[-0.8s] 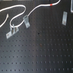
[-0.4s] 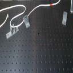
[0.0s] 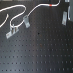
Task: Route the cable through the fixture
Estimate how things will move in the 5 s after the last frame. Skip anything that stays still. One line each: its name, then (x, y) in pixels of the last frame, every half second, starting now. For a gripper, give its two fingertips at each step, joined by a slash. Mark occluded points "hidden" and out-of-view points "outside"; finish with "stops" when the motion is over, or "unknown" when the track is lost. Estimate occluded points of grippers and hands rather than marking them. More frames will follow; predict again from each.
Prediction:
white cable with red band: (24, 13) (27, 13) (29, 13) stops
robot gripper: (66, 2)/(66, 0) (65, 9)/(65, 7) (64, 14)/(64, 11) (64, 13)/(64, 11) (65, 13)/(65, 10) (65, 12)/(65, 10) (64, 13)/(65, 10) (64, 13)/(64, 11) (64, 13)/(64, 11) (63, 13)/(63, 11) (62, 13)/(63, 11)

